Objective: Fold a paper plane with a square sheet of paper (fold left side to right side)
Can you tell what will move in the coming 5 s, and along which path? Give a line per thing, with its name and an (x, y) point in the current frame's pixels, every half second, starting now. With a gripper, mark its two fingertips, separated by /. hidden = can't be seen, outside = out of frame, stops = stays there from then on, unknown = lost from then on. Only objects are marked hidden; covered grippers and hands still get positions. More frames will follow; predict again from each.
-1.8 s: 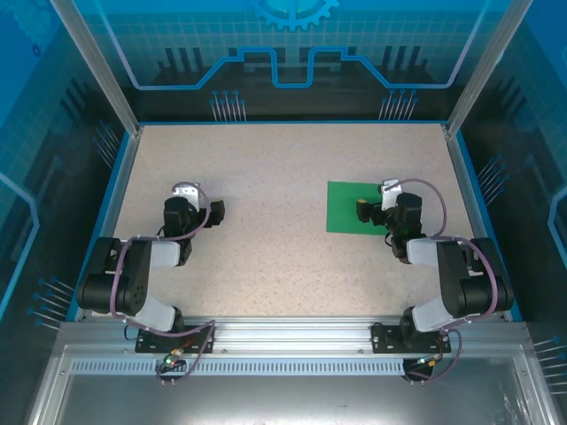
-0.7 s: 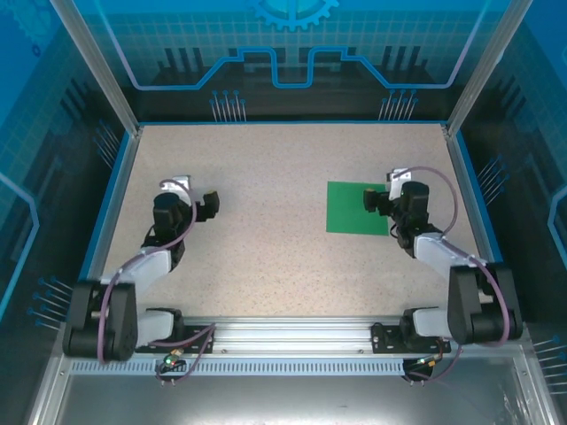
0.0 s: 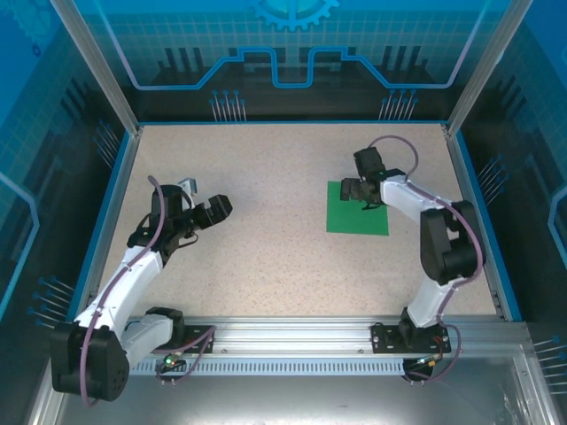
green paper sheet: (357, 208) (349, 208) (328, 220) (305, 233) (297, 237) (297, 237) (297, 237) (306, 221) (319, 200) (325, 172) (320, 169)
robot's left gripper: (204, 214)/(228, 204) (205, 215)/(229, 204) (205, 215)/(229, 205) (229, 222)/(248, 212) (263, 230)/(281, 223) (268, 234)/(285, 228) (269, 234)/(284, 228) (261, 216)/(276, 210) (246, 203)/(260, 194) (272, 191)/(280, 183) (293, 184)/(300, 177)
robot's right gripper: (349, 193)/(378, 196) (333, 208)/(362, 209) (300, 234)/(330, 233) (287, 233)/(318, 231) (312, 235)/(342, 234) (310, 239)/(340, 239) (304, 241)/(325, 240) (299, 242)/(305, 243) (313, 208)/(316, 209) (323, 180)/(324, 181) (317, 175)/(317, 177)

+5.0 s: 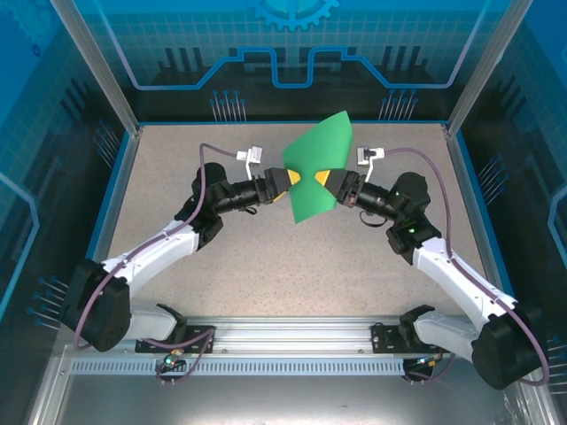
green paper sheet: (321, 169) (315, 172) (311, 205) (291, 237) (294, 236) (299, 236) stops
robot's left gripper: (292, 184)/(299, 177) (296, 182)/(297, 181) (285, 208)/(285, 208) (269, 233)/(269, 233) (271, 229)/(276, 228) (285, 228)/(293, 223) (287, 227)/(294, 223) (288, 227)/(294, 223) (284, 224)/(292, 219) (279, 234)/(291, 229) (286, 238)/(296, 235)
robot's right gripper: (317, 175)/(318, 177) (318, 177)/(320, 181) (338, 207)/(358, 213) (329, 229)/(337, 231) (311, 240)/(316, 241) (310, 242)/(315, 244) (305, 223)/(316, 227) (297, 230)/(304, 233) (301, 230)/(301, 230) (311, 234)/(311, 234) (314, 234)/(315, 235)

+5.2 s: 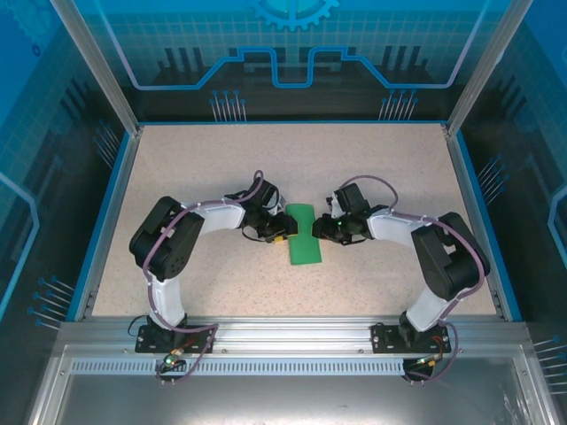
robot's left gripper: (286, 238)/(296, 235) (286, 239)/(297, 235) (286, 239)/(297, 235) (286, 239)/(298, 236) (286, 239)/(298, 236) (286, 239)/(298, 236) (286, 239)/(298, 236) (285, 238)/(300, 235) (296, 223)/(303, 222) (296, 235)/(303, 233) (289, 236)/(297, 234)
robot's right gripper: (314, 233)/(320, 235) (329, 222)/(345, 225) (334, 223)/(351, 227) (334, 224)/(351, 228) (328, 228)/(342, 232) (316, 237)/(321, 238) (309, 240)/(314, 241) stops

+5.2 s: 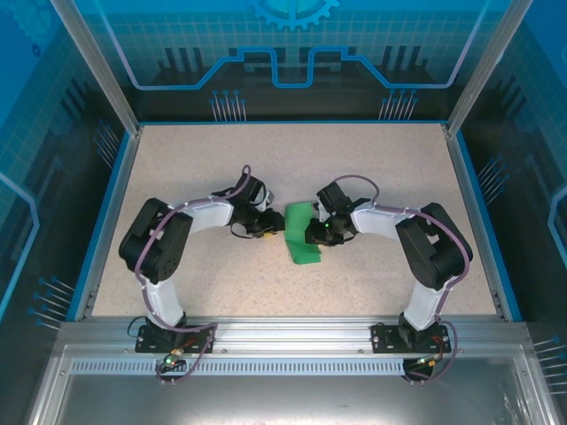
robot's left gripper: (276, 233)/(284, 230) (295, 240)/(303, 238) (294, 244)/(302, 241) (294, 244)/(302, 242) (294, 244)/(302, 242) (293, 253)/(301, 253) (293, 264)/(302, 263) (292, 266)/(301, 266) (296, 264)/(305, 263) (298, 268)/(307, 269) (288, 251)/(297, 250)
robot's right gripper: (308, 242)/(313, 243) (307, 242)/(312, 243) (307, 241)/(312, 242) (304, 221)/(308, 222) (300, 224)/(304, 225) stops

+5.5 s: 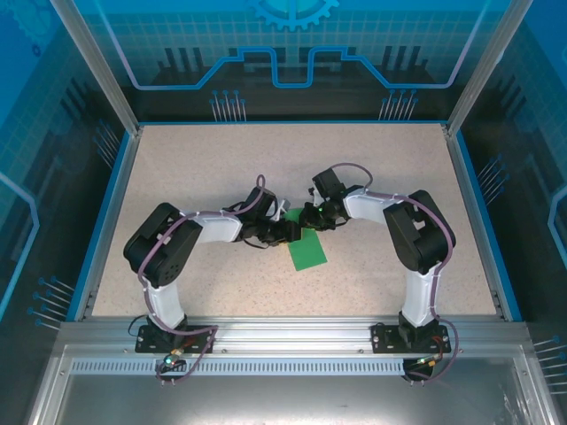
robot's left gripper: (293, 240)/(301, 238) (293, 241)/(300, 238) (293, 241)/(300, 238) (295, 236)/(304, 233) (297, 233)/(305, 231) (295, 223)/(303, 220) (290, 207)/(298, 204) (279, 195)/(289, 190) (293, 236)/(303, 233) (294, 242)/(303, 239) (292, 245)/(301, 242)
robot's right gripper: (301, 226)/(305, 227) (300, 212)/(309, 214) (311, 248)/(315, 249) (315, 254)/(318, 255) (315, 255)/(319, 255) (316, 254)/(319, 255) (316, 254)/(319, 255) (309, 247)/(319, 248) (319, 230)/(339, 233) (316, 238)/(334, 242) (310, 234)/(326, 238)

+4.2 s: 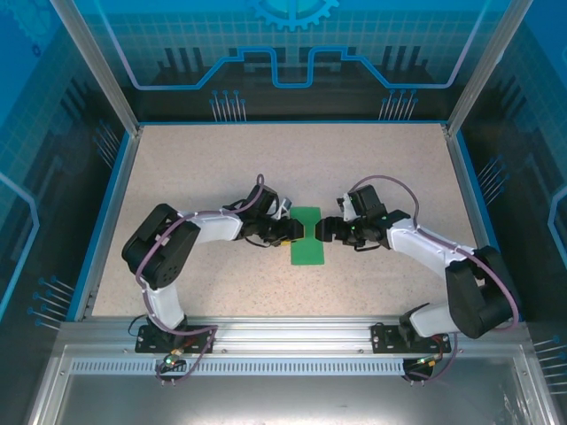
robot's left gripper: (295, 240)/(304, 237) (293, 244)/(302, 241) (292, 245)/(300, 243) (288, 247)/(297, 244) (299, 253)/(314, 261) (310, 253)/(328, 267) (308, 252)/(316, 260) (312, 256)/(312, 257) (305, 252)/(306, 252) (299, 246)/(299, 246) (294, 248)/(294, 248)
robot's right gripper: (317, 234)/(337, 238) (313, 237)/(330, 241) (309, 234)/(324, 238) (307, 235)/(318, 239) (304, 226)/(314, 231) (302, 222)/(312, 227) (302, 222)/(312, 227) (304, 216)/(316, 223) (325, 207)/(337, 212) (324, 249)/(324, 249) (321, 260)/(321, 260)

